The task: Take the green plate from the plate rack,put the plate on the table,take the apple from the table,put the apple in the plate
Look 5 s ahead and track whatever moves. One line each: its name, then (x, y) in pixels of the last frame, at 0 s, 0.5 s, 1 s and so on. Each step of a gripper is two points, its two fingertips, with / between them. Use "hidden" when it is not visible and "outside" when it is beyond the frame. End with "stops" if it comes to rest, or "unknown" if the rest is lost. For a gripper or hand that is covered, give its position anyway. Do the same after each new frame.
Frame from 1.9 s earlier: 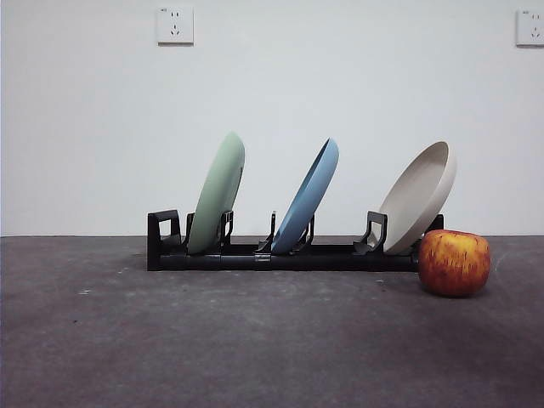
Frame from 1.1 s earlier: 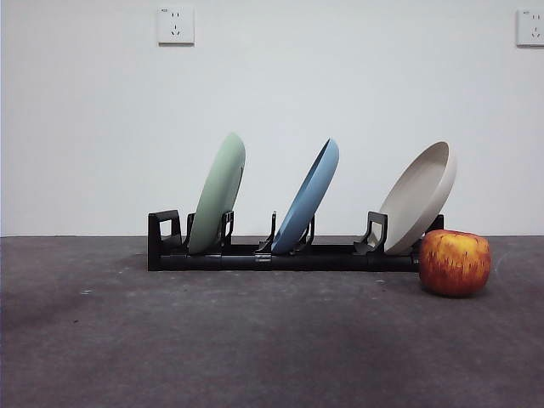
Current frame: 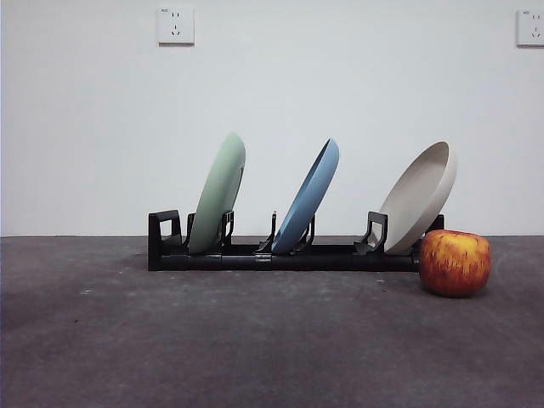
green plate: (217, 193) (217, 193) (217, 193) (217, 193) (217, 193) (219, 186) (218, 102) (204, 50) (244, 181) (281, 303) (282, 305)
left gripper: outside outside (178, 82)/(226, 44) (201, 134)/(240, 114) (227, 162)/(243, 159) (235, 149)/(240, 150) (233, 59)/(238, 60) (231, 14)/(236, 18) (262, 184)/(267, 195) (285, 321)/(287, 335) (281, 295)/(295, 354)

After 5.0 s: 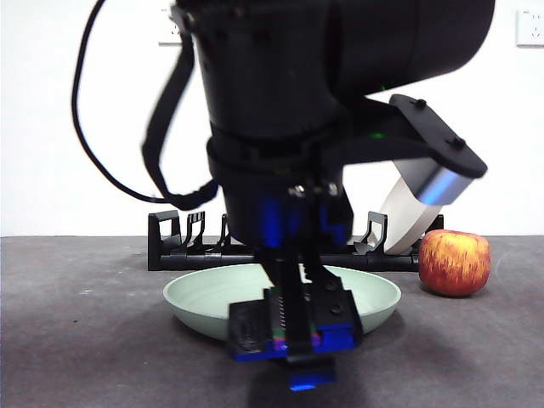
red-yellow apple: (455, 263) (455, 263) (455, 263) (455, 263) (458, 261) (360, 232) (313, 254) (312, 276) stops
left gripper: (280, 294)/(295, 355) (217, 28)/(258, 27) outside outside outside outside outside outside outside outside outside
right gripper: outside (442, 3)/(500, 25) (419, 175)/(489, 188) (413, 256)/(490, 258) (421, 265)/(492, 260) (322, 234)/(393, 230) (274, 260)/(346, 251) (267, 281)/(348, 273) (264, 224)/(345, 231) (336, 96)/(418, 139) outside

